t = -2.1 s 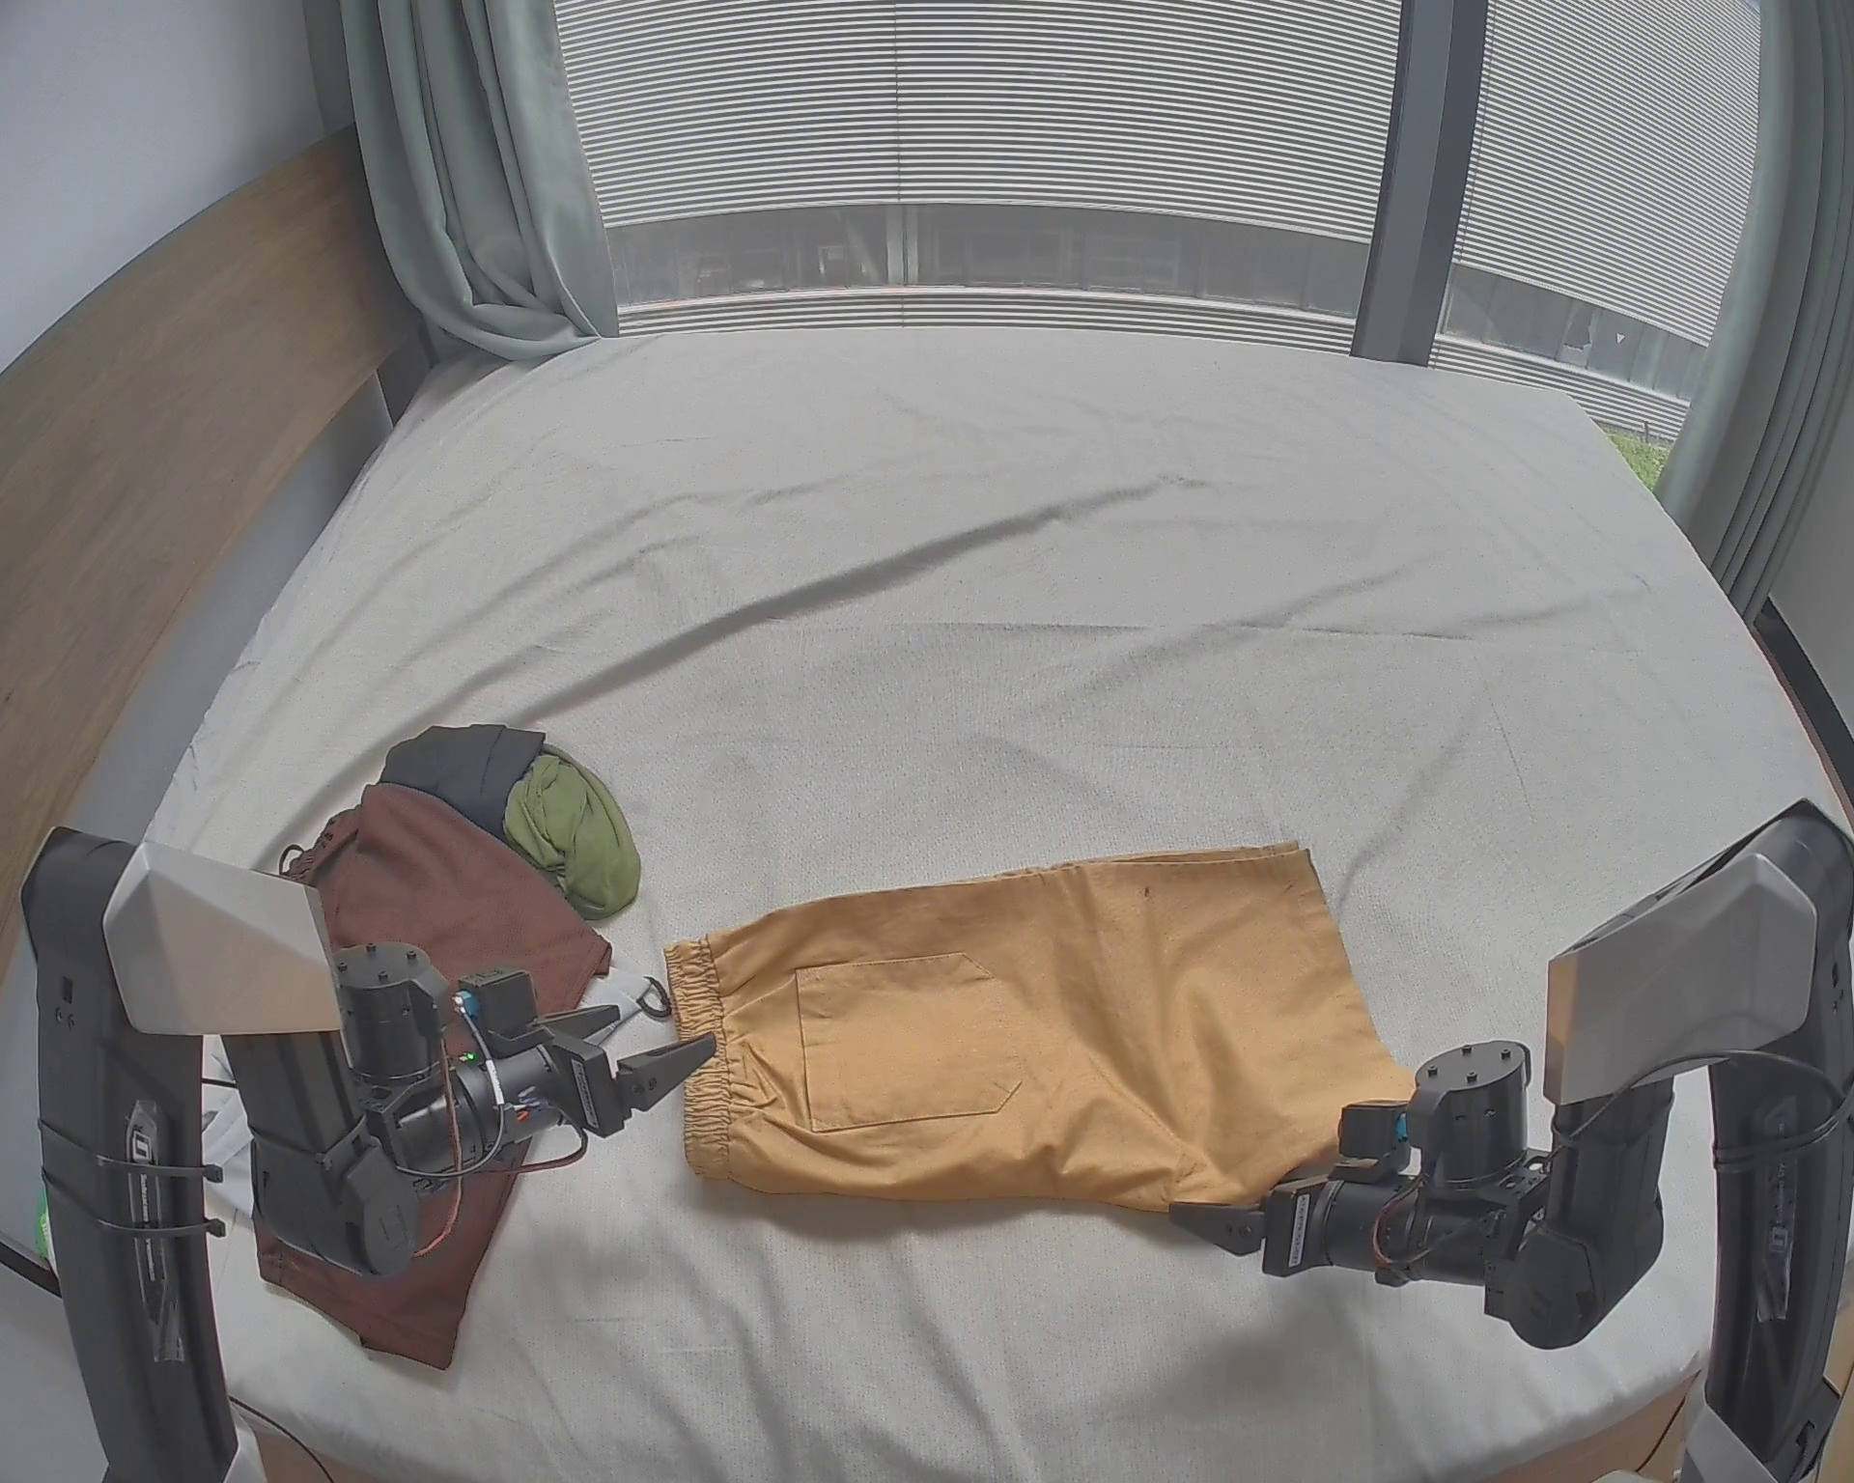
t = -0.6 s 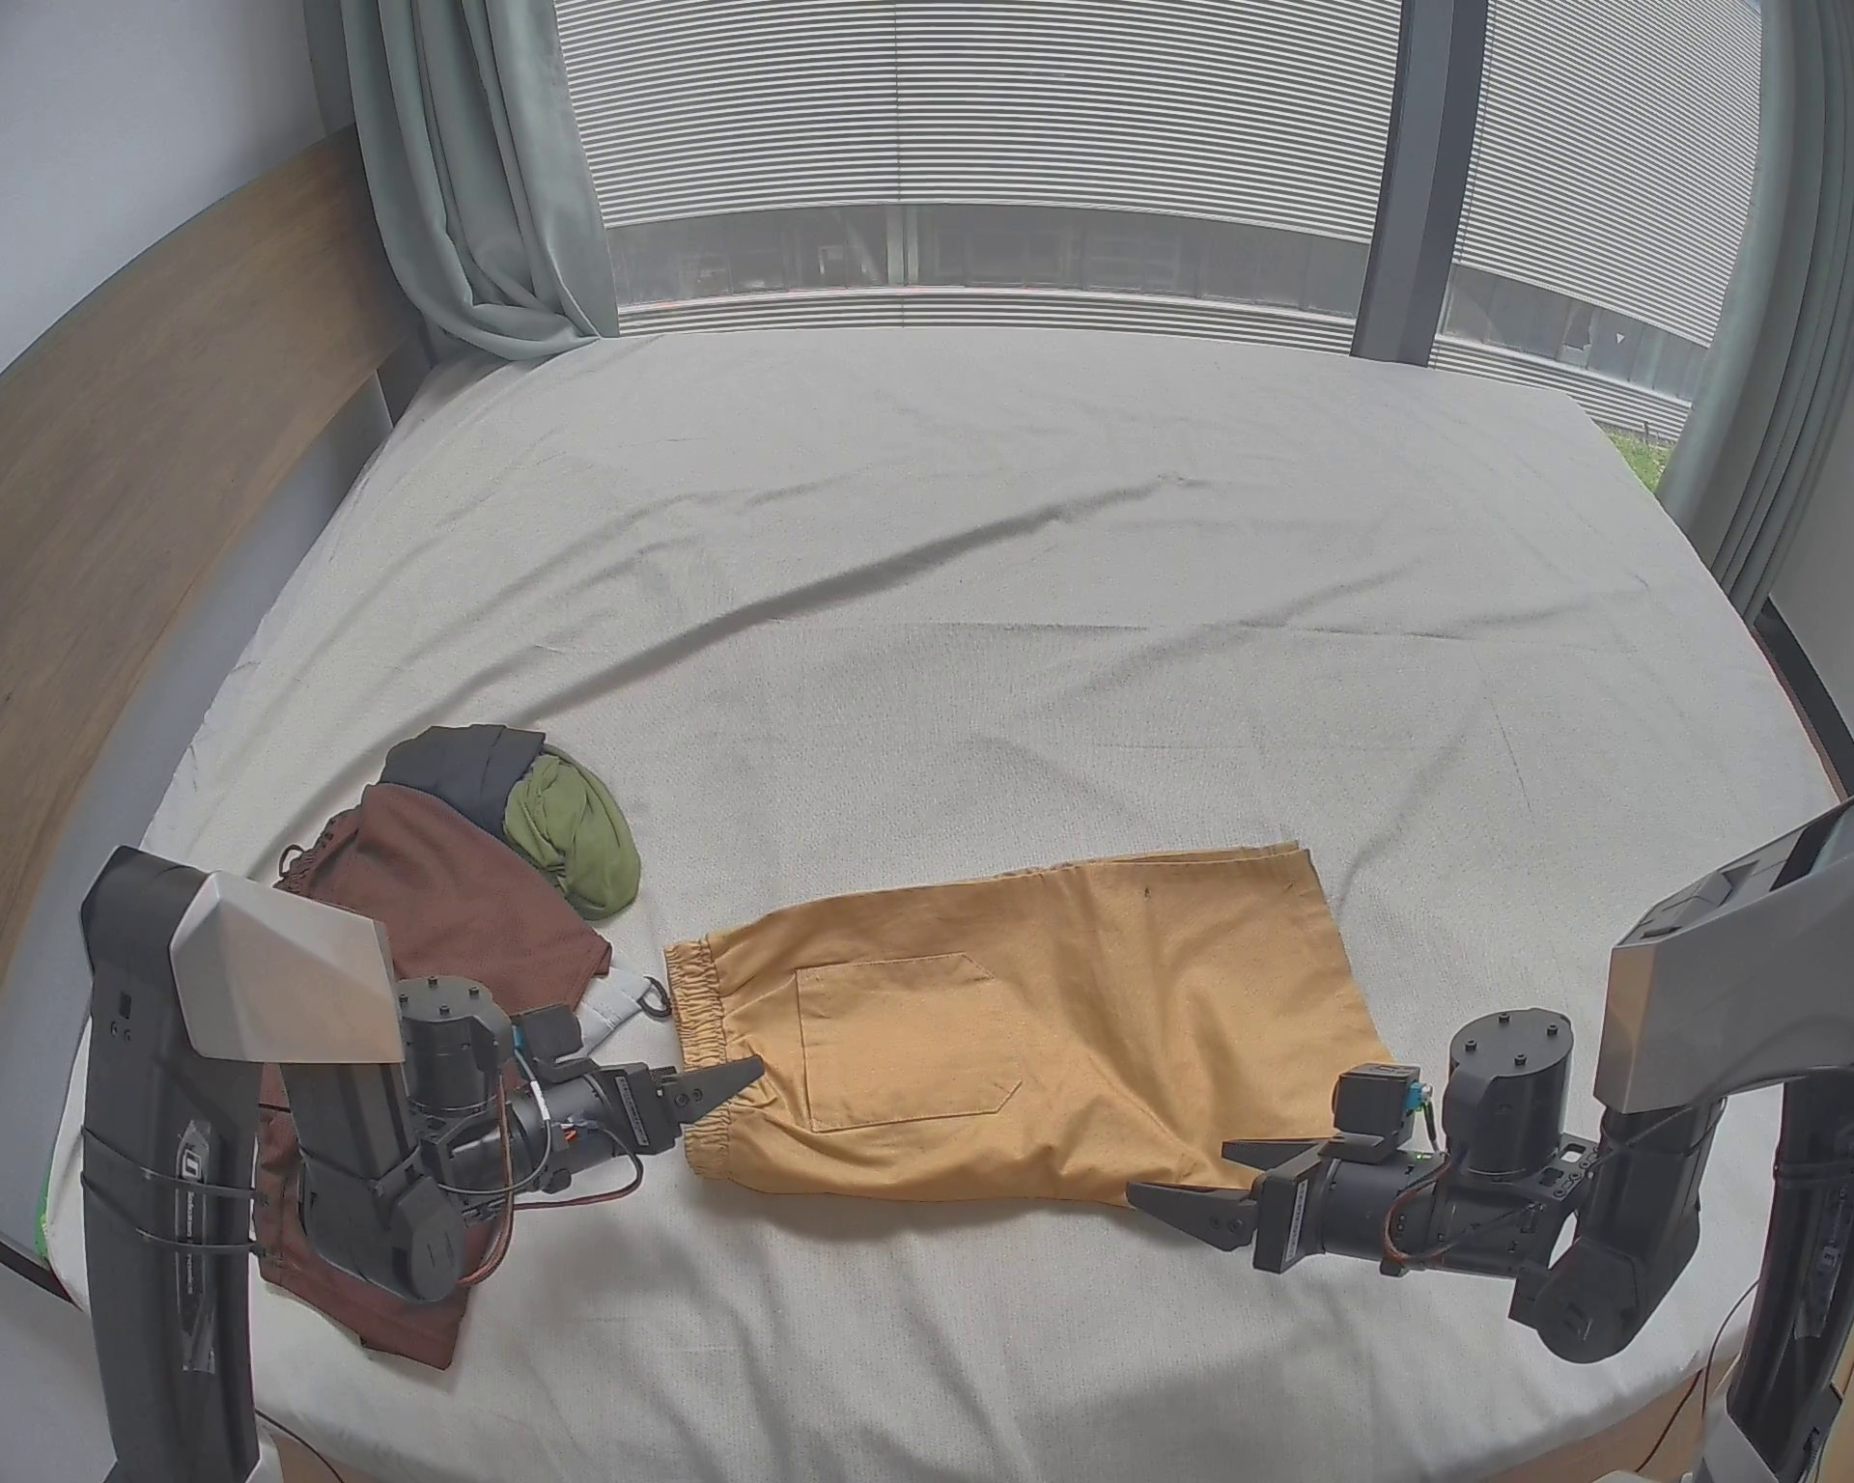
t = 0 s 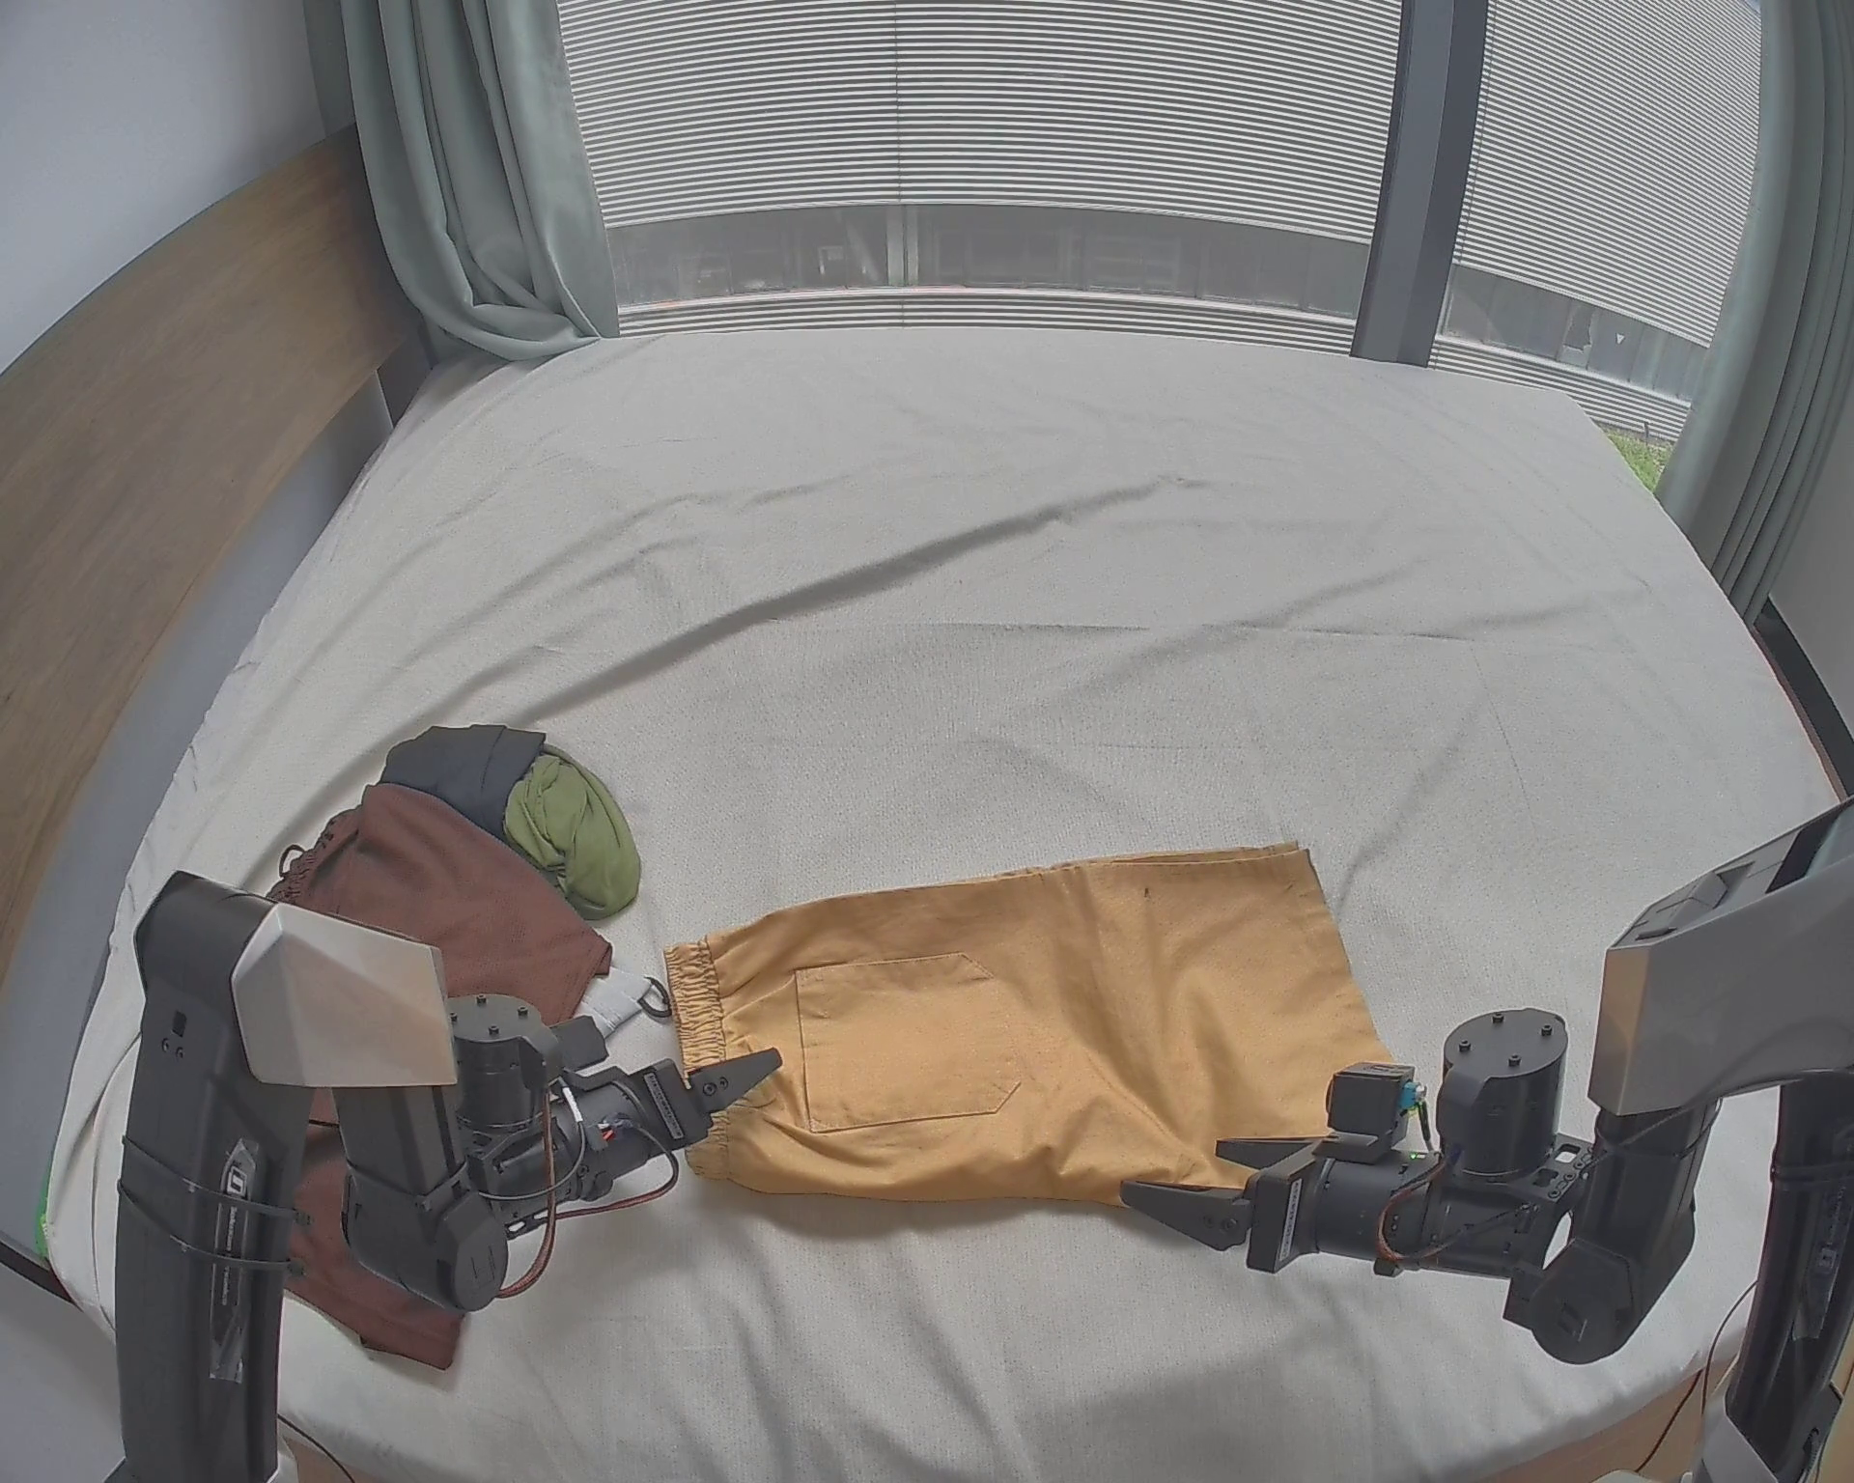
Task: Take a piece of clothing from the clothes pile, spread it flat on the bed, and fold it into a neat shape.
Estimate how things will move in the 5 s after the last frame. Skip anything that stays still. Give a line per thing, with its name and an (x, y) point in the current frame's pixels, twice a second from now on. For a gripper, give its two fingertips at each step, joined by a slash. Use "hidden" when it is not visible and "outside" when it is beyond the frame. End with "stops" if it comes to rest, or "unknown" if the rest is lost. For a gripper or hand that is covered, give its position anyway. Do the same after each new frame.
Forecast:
tan shorts: (1043, 1037) (1043, 1037) (1046, 1034) (1037, 1028) (1002, 1025) (972, 1025) (942, 1025) (915, 1023) (937, 1024) (970, 1025) (995, 1024)
robot's left gripper: (697, 1086)/(776, 1054) (725, 1070)/(795, 1028) (753, 1053)/(762, 1048) (736, 1023)/(744, 1017) (689, 1003)/(696, 996) (658, 991)/(664, 985) (603, 987)/(609, 981) (582, 976)/(588, 970) (652, 940)/(657, 933) (743, 943)/(750, 937) (816, 936)/(824, 931)
robot's right gripper: (1128, 1178)/(1222, 1139) (1128, 1176)/(1223, 1137) (1128, 1176)/(1223, 1137) (1133, 1169)/(1227, 1133) (1139, 1169)/(1233, 1135) (1139, 1171)/(1233, 1138) (1139, 1175)/(1233, 1142) (1139, 1176)/(1233, 1143) (1140, 1173)/(1234, 1140) (1148, 1157)/(1242, 1126) (1167, 1134)/(1258, 1106)

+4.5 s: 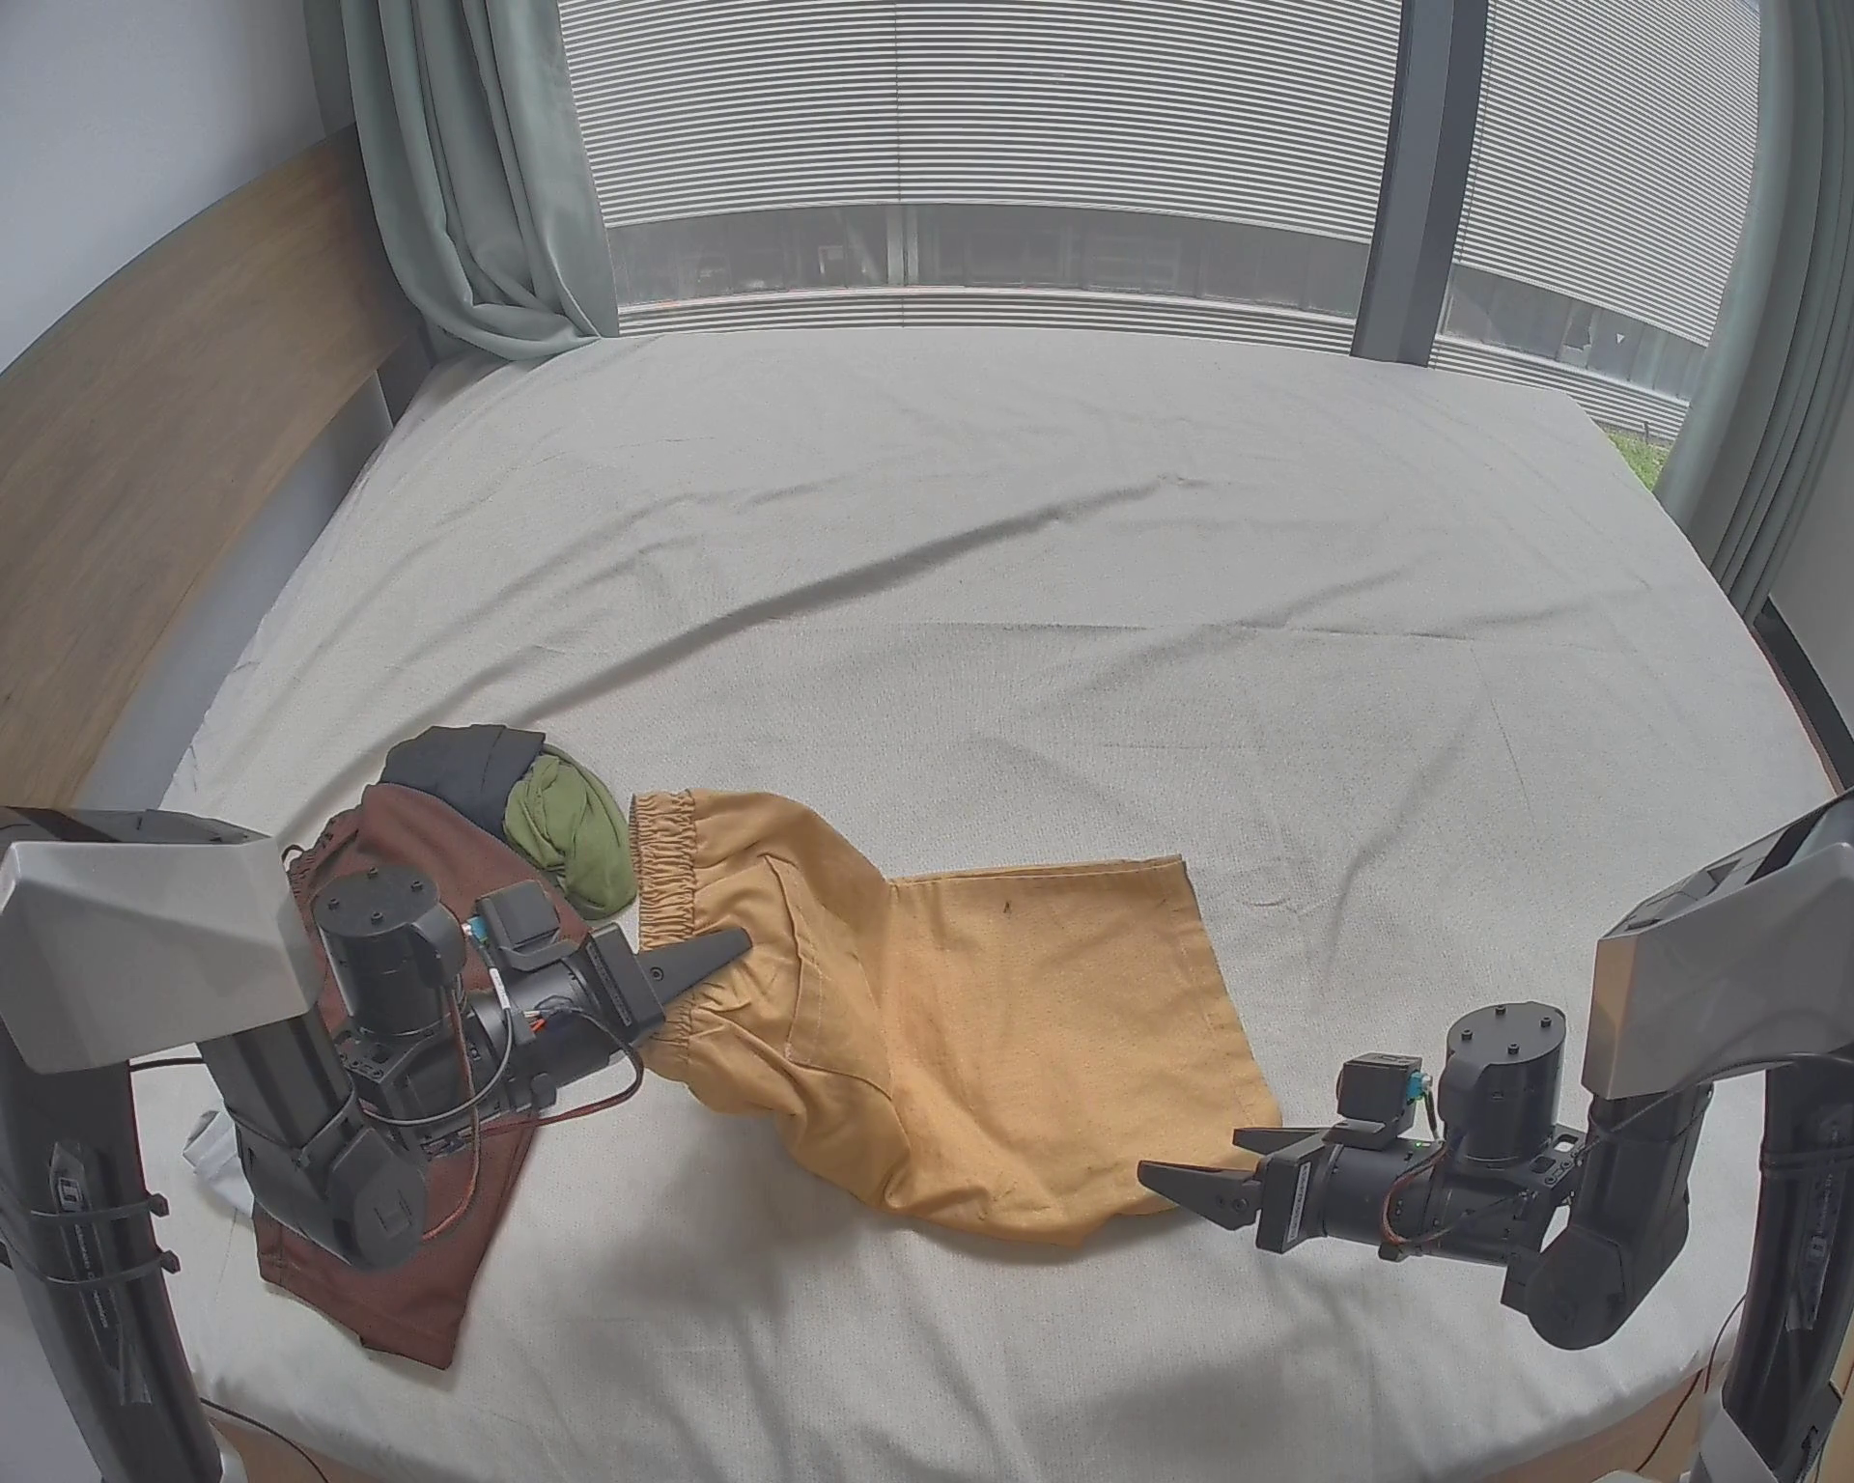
tan shorts: (970, 1025) (995, 1024) (1019, 1023) (1037, 1023) (1045, 1023) (1053, 1023) (1059, 1026) (1069, 1035) (1074, 1044) stops
robot's left gripper: (743, 943)/(750, 937) (816, 936)/(824, 931) (889, 932)/(897, 927) (935, 941)/(944, 936) (936, 936)/(946, 931) (957, 932)/(967, 928) (988, 948)/(998, 945) (1058, 975)/(1067, 971) (1044, 987)/(1089, 966) (1003, 960)/(1087, 921) (900, 919)/(989, 888)
robot's right gripper: (1148, 1157)/(1242, 1126) (1167, 1134)/(1258, 1106) (1215, 1072)/(1301, 1052) (1258, 1014)/(1338, 1000) (1258, 1001)/(1339, 988) (1259, 996)/(1340, 983) (1262, 994)/(1343, 981) (1280, 976)/(1360, 966) (1279, 975)/(1359, 965) (1276, 984)/(1356, 973) (1272, 995)/(1352, 983)

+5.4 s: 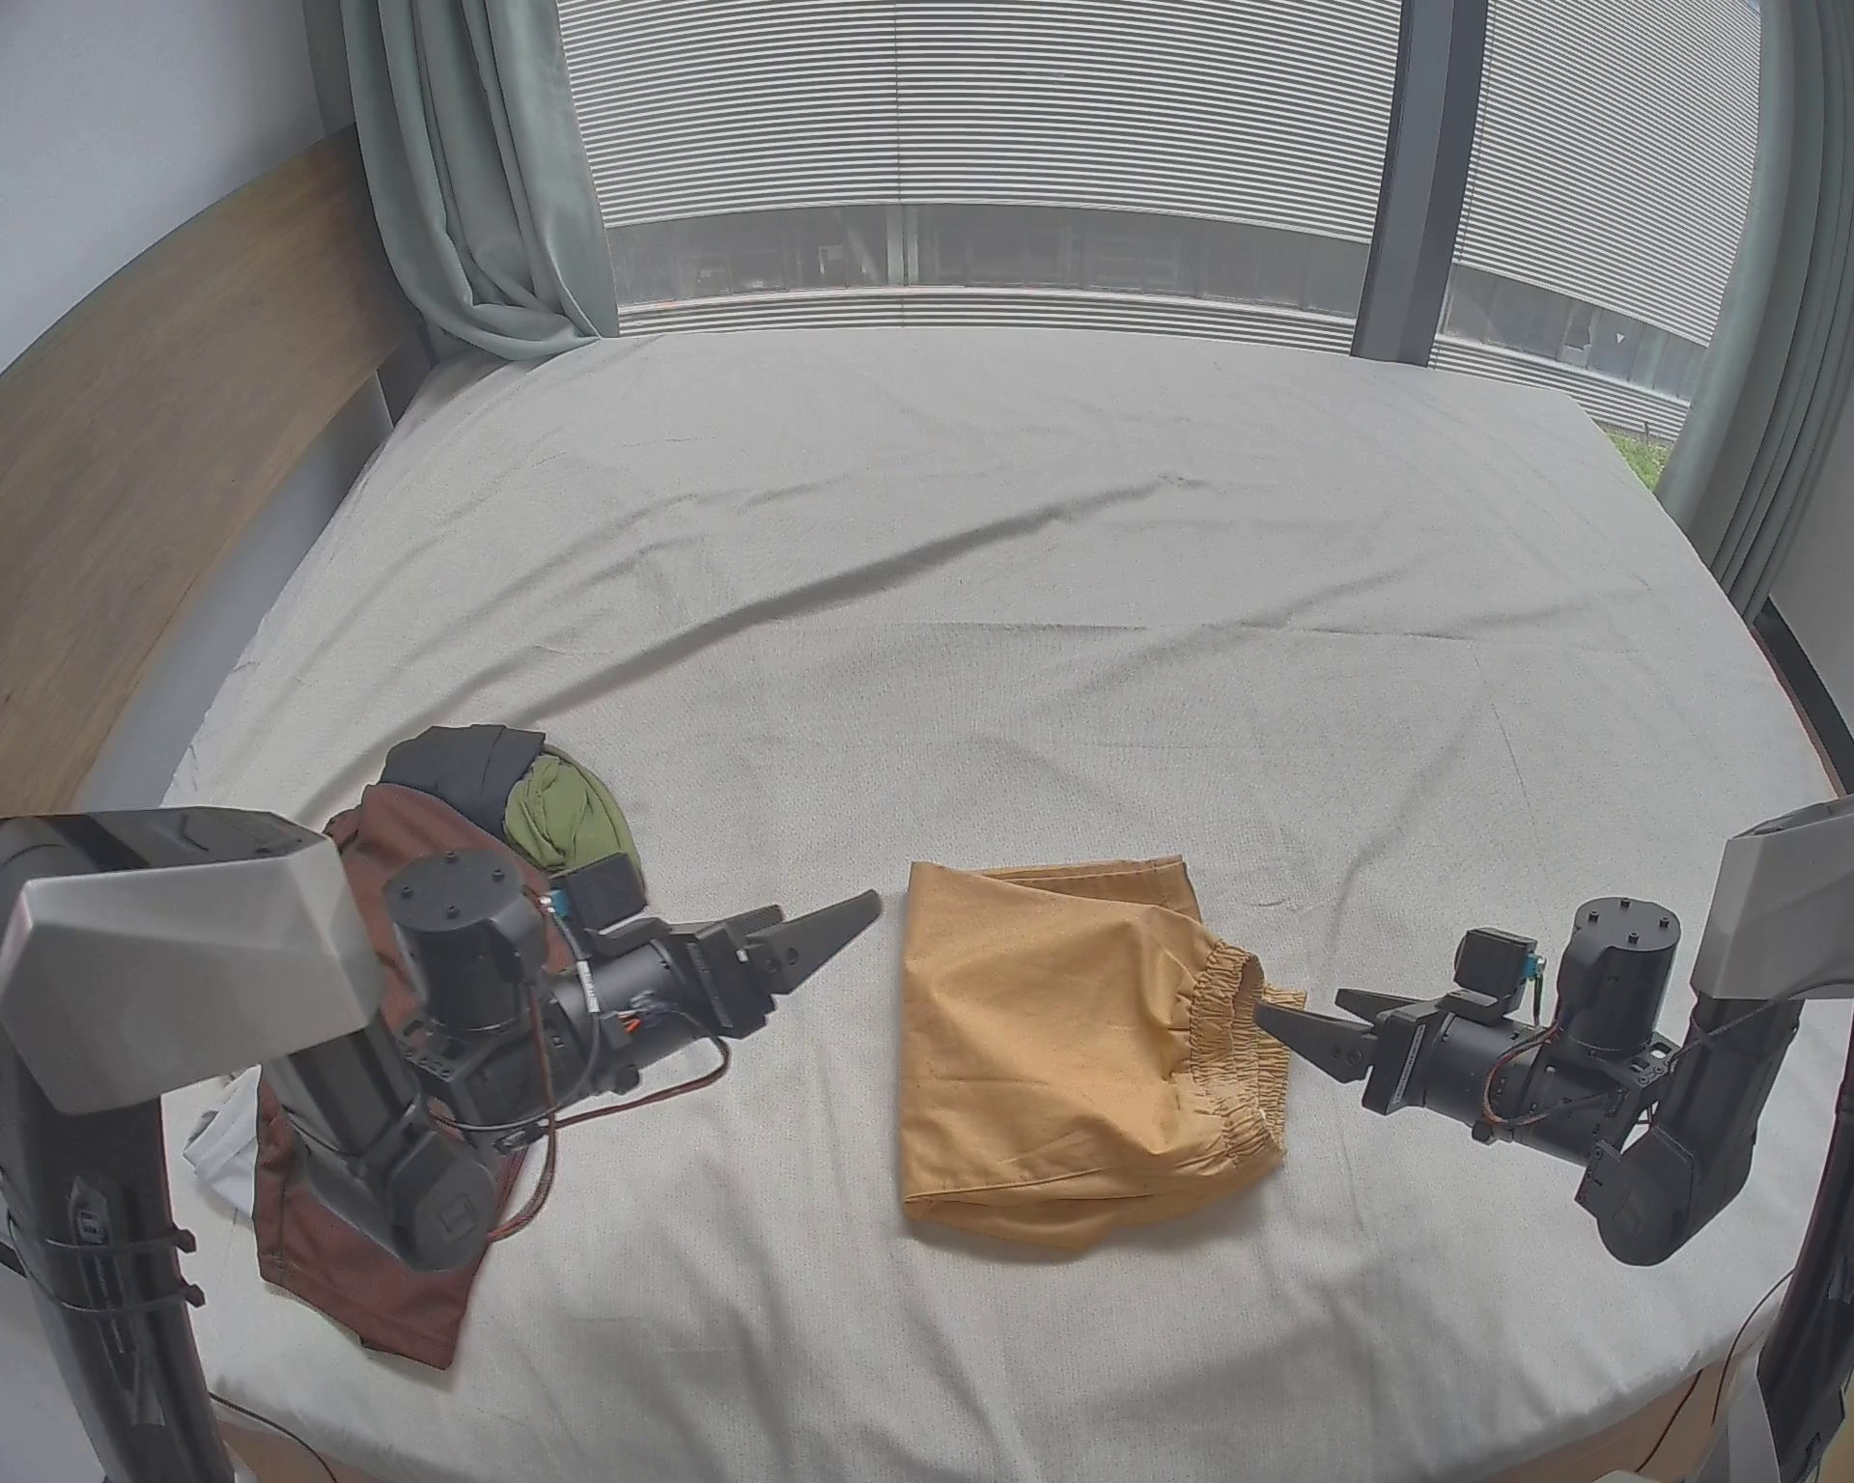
robot's left gripper: (757, 907)/(852, 906) (584, 919)/(664, 944) (507, 920)/(593, 983) (503, 963)/(589, 1028) (505, 967)/(591, 1035) (506, 967)/(592, 1036) (509, 971)/(596, 1040) (510, 971)/(597, 1041) (510, 966)/(596, 1036) stops
robot's right gripper: (1262, 1004)/(1344, 991) (1259, 1016)/(1341, 1002) (1248, 1043)/(1331, 1025) (1232, 1091)/(1320, 1071) (1208, 1129)/(1294, 1117) (1176, 1128)/(1260, 1128) (1161, 1103)/(1243, 1109) (1157, 1108)/(1239, 1114) (1189, 1112)/(1208, 1113) (1179, 1092)/(1198, 1093) (1162, 1042)/(1181, 1044)

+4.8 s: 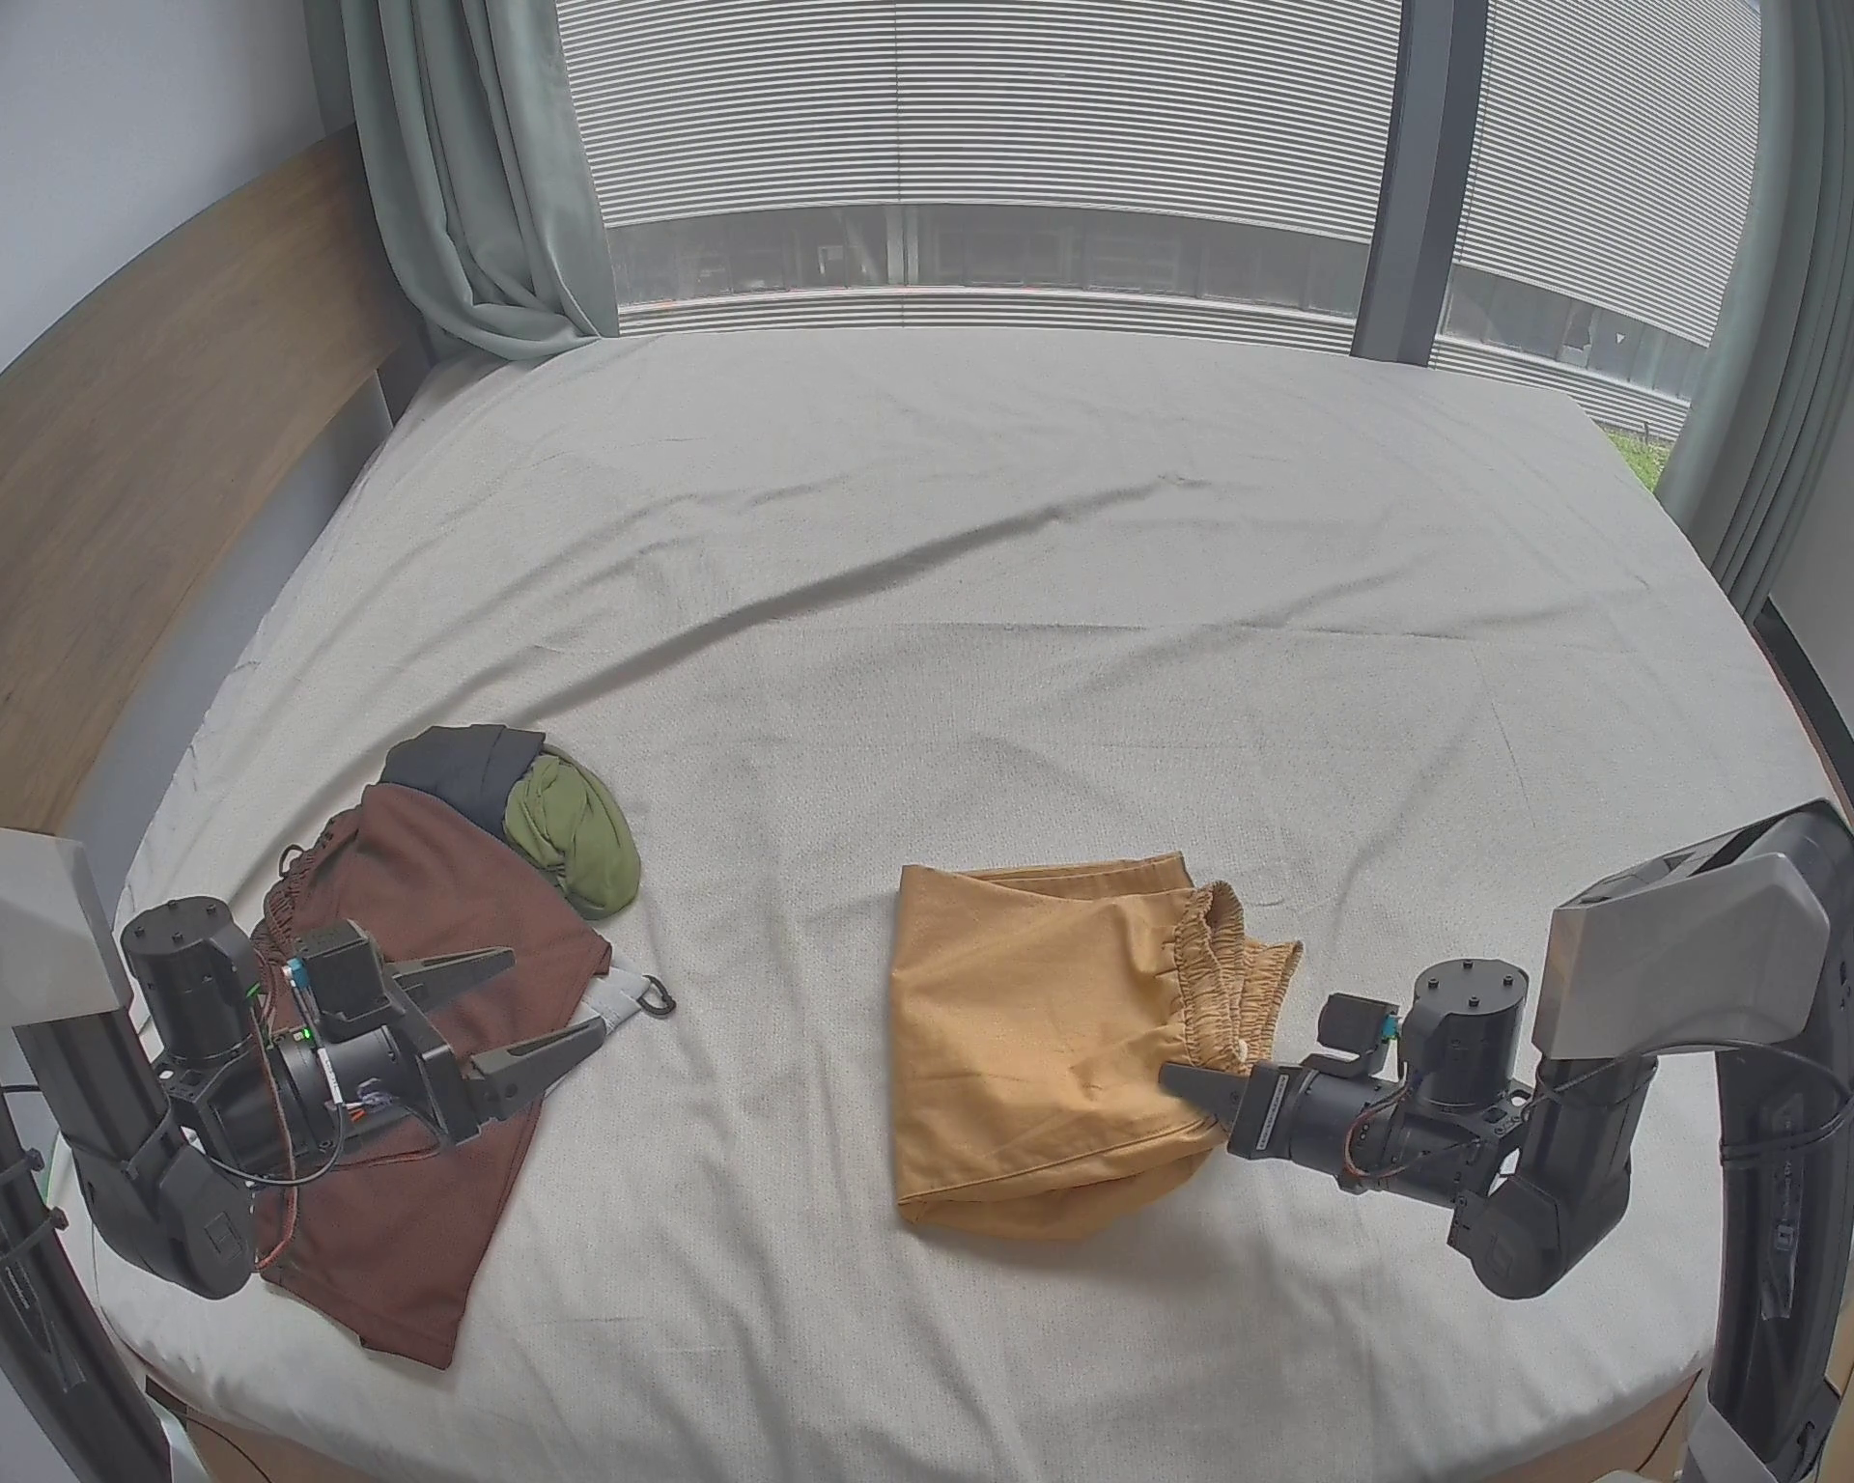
tan shorts: (1069, 1037) (1064, 1025) (1063, 991) (1059, 919) (1039, 854) (1017, 807) (997, 770) (978, 739) (985, 767) (1010, 834) (1029, 877)
robot's right gripper: (1166, 1061)/(1185, 1062) (1154, 1023)/(1172, 1025) (1144, 942)/(1158, 946) (1132, 820)/(1145, 826) (1102, 738)/(1116, 747) (1072, 688)/(1086, 698) (1047, 662)/(1062, 673) (1023, 604)/(1038, 615) (1062, 752)/(1076, 760) (1116, 869)/(1131, 875) (1107, 902)/(1168, 927)

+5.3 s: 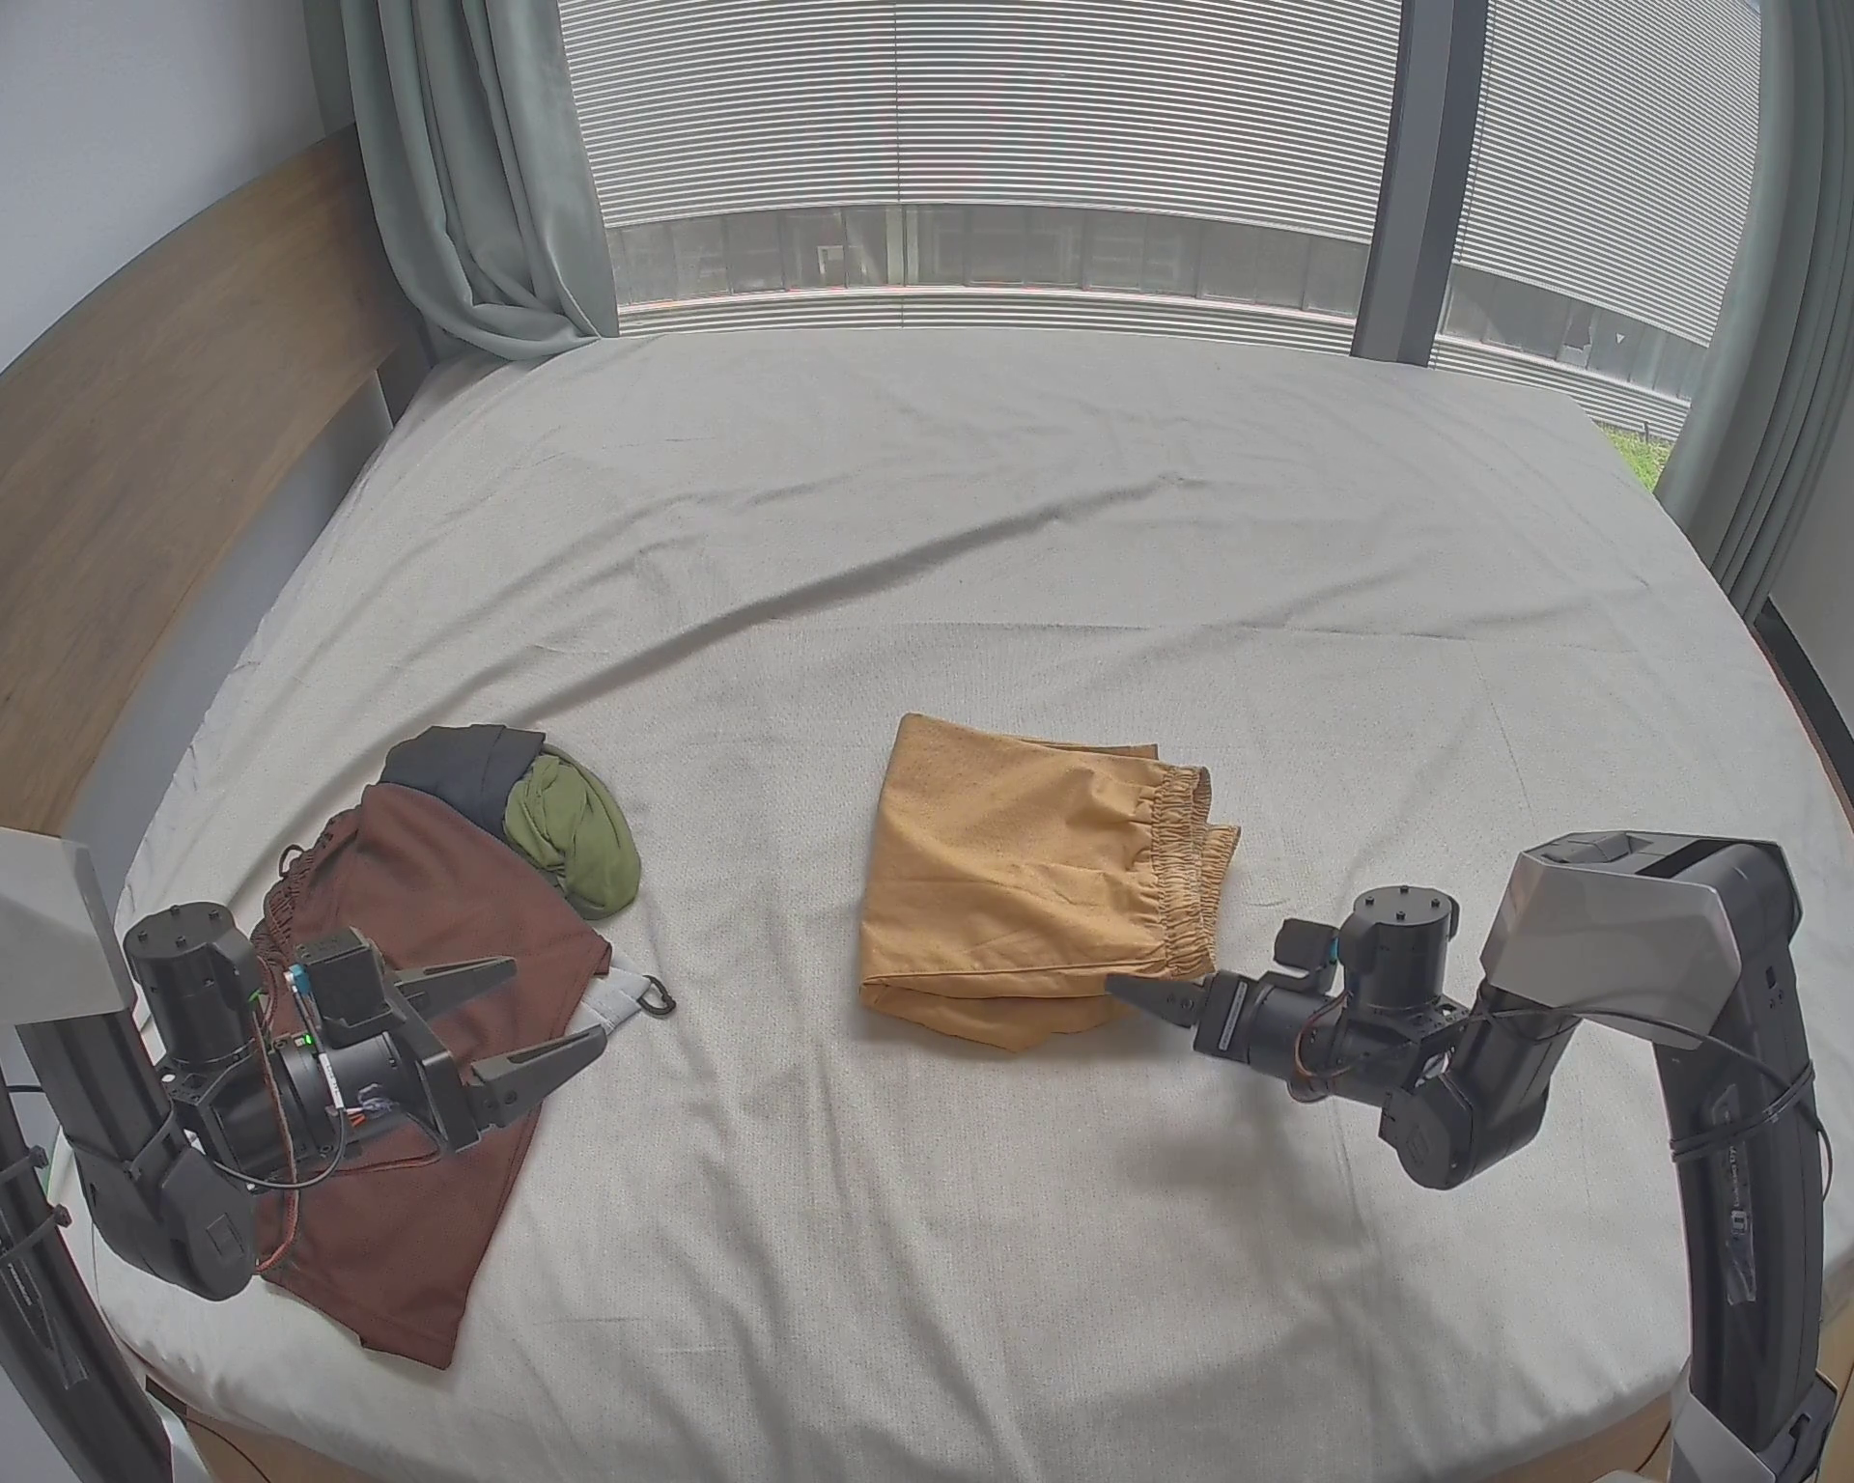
robot's left gripper: (511, 962)/(595, 1033) (510, 961)/(594, 1031) (510, 960)/(595, 1030) (510, 961)/(594, 1031) (514, 968)/(598, 1038) (525, 981)/(603, 1068) (556, 1000)/(630, 1143) (547, 1012)/(611, 1284) (382, 1152)/(445, 1461) (229, 1279)/(351, 1428) (95, 1231)/(226, 1326)
robot's right gripper: (1113, 992)/(1186, 1011) (1061, 1020)/(1135, 1025) (1051, 802)/(1117, 828) (1068, 827)/(1132, 855) (1086, 866)/(1149, 894) (1116, 842)/(1180, 867) (1281, 754)/(1340, 771) (1593, 851)/(1641, 818) (1749, 1083)/(1779, 992) (1765, 1190)/(1846, 1141) (1761, 1227)/outside

